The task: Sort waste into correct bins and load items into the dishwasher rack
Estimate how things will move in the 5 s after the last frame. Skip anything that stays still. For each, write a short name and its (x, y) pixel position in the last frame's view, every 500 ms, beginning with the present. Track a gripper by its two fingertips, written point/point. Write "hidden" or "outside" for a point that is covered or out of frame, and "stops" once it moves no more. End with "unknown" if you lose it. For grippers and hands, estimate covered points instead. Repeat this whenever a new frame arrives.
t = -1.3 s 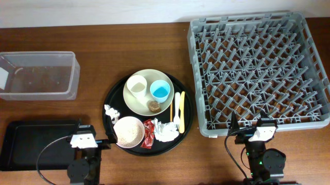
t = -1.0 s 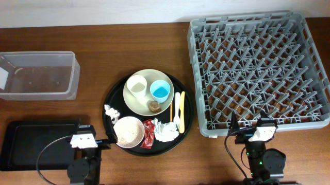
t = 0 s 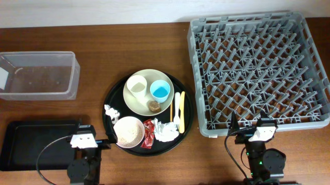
large crumpled white napkin: (166, 131) (166, 131) (166, 131) (166, 131) (166, 131) (166, 131) (166, 131) (166, 131) (166, 131) (166, 130) (121, 81)
robot's left gripper: (81, 119)/(108, 117) (85, 117)/(112, 117) (81, 106)/(114, 116) (119, 109)/(132, 110) (157, 124)/(170, 128) (158, 126)/(171, 131) (155, 130)/(168, 135) (159, 131)/(170, 136) (158, 131)/(169, 136) (163, 135)/(163, 135) (128, 83)/(128, 83)

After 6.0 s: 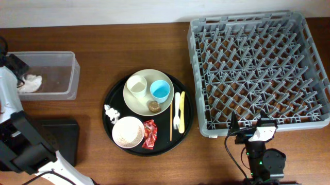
small crumpled white tissue: (112, 114) (112, 114) (112, 114) (113, 115) (113, 115) (91, 103) (53, 83) (45, 85) hidden (46, 86) (46, 86)
robot's left gripper: (9, 78)/(18, 69) (53, 76)/(67, 65) (104, 111)/(117, 106) (108, 116)/(119, 111) (113, 114)/(114, 114) (100, 81)/(100, 81) (43, 69)/(43, 69) (40, 80)/(44, 77) (46, 71)/(48, 69) (137, 97)/(138, 97) (159, 123)/(159, 123)

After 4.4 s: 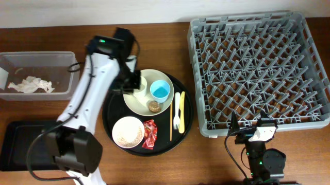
red wrapper: (150, 135) (150, 135) (150, 135) (151, 135) (152, 135) (124, 115) (75, 81) (59, 77) stops
robot's left gripper: (131, 93)/(132, 92) (157, 118)/(157, 118) (155, 134)/(162, 137) (151, 133)/(158, 136) (152, 136)/(153, 136) (157, 120)/(157, 120) (53, 68)/(53, 68) (55, 76)/(55, 76) (52, 75)/(57, 71) (93, 101)/(93, 101) (121, 122)/(123, 122)

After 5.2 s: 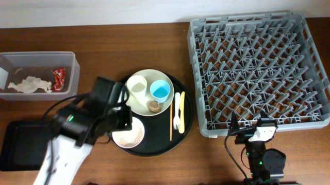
pale pink bowl: (128, 132) (128, 132) (128, 132) (128, 132) (128, 132) (128, 133) (128, 133) (128, 134) (98, 115) (55, 130) (34, 139)
white rice: (129, 134) (129, 134) (129, 134) (129, 134) (129, 134) (129, 134) (128, 135) (128, 135) (98, 117) (56, 131) (36, 144)
robot's left gripper: (124, 119)/(124, 119) (141, 127)/(144, 127) (140, 132)/(148, 133) (139, 135)/(146, 136) (141, 135)/(145, 135) (143, 135)/(144, 135) (140, 136)/(145, 136) (143, 136)/(143, 136) (124, 116)/(124, 116) (49, 126)/(49, 126) (47, 124)/(47, 124)

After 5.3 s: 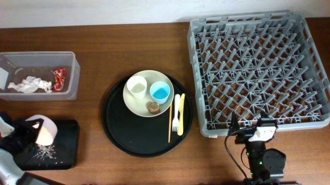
pale pink bowl: (42, 131) (38, 142) (32, 129) (35, 125) (50, 112) (81, 113) (114, 118) (121, 130) (124, 131) stops
white rice: (45, 141) (49, 154) (49, 152) stops
robot's left gripper: (42, 120)/(42, 120) (39, 137)/(39, 137) (34, 130)/(34, 130) (37, 126)/(37, 126) (50, 116)/(50, 116) (54, 115)/(54, 115) (129, 115)/(129, 115) (136, 131)/(136, 131) (136, 134)/(141, 135) (91, 96)/(102, 94) (55, 105)/(83, 92)

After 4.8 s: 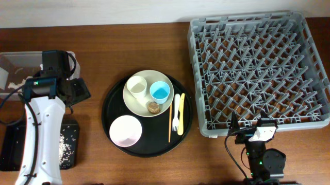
white cup: (137, 87) (137, 87) (137, 87) (137, 87) (137, 87) (139, 87) (140, 84) (142, 81) (140, 78) stops
robot's left gripper: (57, 104)/(81, 93) (55, 105)/(83, 92) (59, 97)/(86, 84) (116, 82)/(125, 79) (125, 89)/(132, 86) (130, 88)/(130, 88) (117, 70)/(117, 70) (132, 78)/(132, 78) (132, 76)/(132, 76) (132, 76)/(132, 76) (137, 76)/(137, 76)
robot's right gripper: (234, 112)/(261, 112) (234, 112)/(261, 112) (234, 112)/(261, 112) (234, 112)/(261, 112) (234, 112)/(261, 112) (234, 112)/(261, 112) (234, 112)/(261, 112) (234, 112)/(261, 111) (220, 118)/(243, 111) (201, 91)/(214, 86) (170, 100)/(166, 88)

